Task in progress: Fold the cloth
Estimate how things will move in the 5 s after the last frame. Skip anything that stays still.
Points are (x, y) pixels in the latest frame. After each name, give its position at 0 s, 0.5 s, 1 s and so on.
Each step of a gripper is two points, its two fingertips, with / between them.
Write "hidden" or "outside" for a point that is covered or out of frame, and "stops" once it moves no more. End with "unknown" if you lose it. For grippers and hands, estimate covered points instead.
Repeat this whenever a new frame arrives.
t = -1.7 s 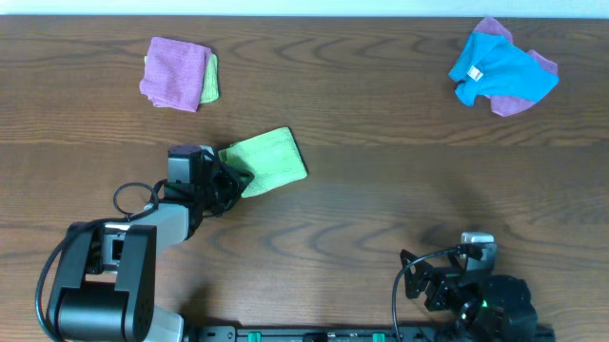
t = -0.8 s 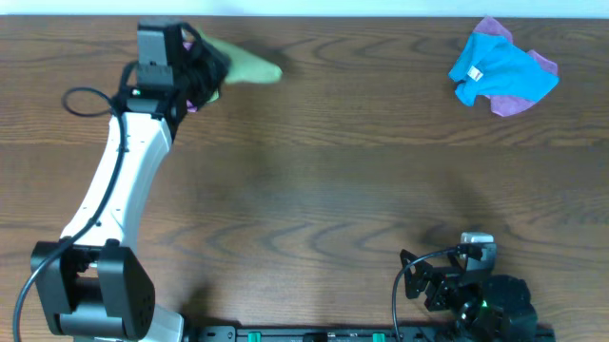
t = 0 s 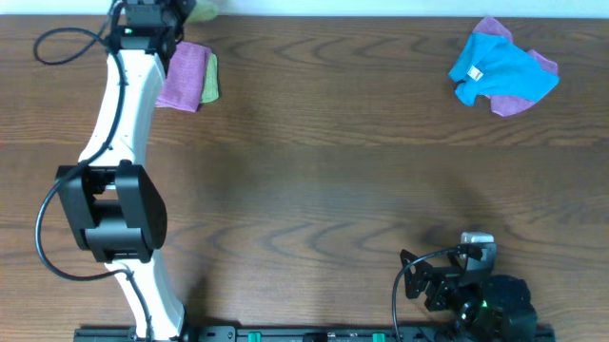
folded green cloth: (181, 11) (179, 24) (177, 36) (175, 47) (174, 52) (173, 61) (172, 65) stops
robot's left gripper: outside (170, 13)/(170, 12) (168, 29)/(169, 29) (174, 56)/(174, 55) (173, 77)/(177, 72) (165, 87)/(185, 71) (154, 76)/(181, 55) (147, 70)/(179, 49) (154, 51)/(184, 31) (153, 68)/(180, 51) (145, 78)/(172, 61)

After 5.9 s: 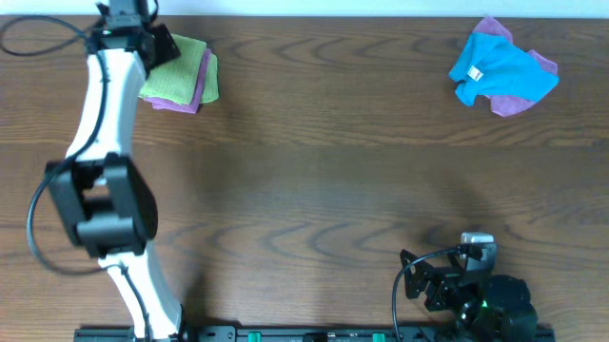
robot's left gripper: (117, 62)/(157, 42) (110, 35)/(155, 10) (94, 98)/(147, 74) (104, 170)/(155, 146) (142, 234)/(186, 217) (151, 242)/(193, 227) stops
robot's right gripper: (403, 253)/(446, 250) (403, 253)/(446, 250) (403, 253)/(446, 250) (403, 253)/(445, 251) (403, 253)/(445, 251) (403, 253)/(445, 251) (403, 253)/(445, 251) (404, 250)/(447, 248) (420, 230)/(470, 228) (427, 231)/(477, 230) (427, 232)/(477, 231)

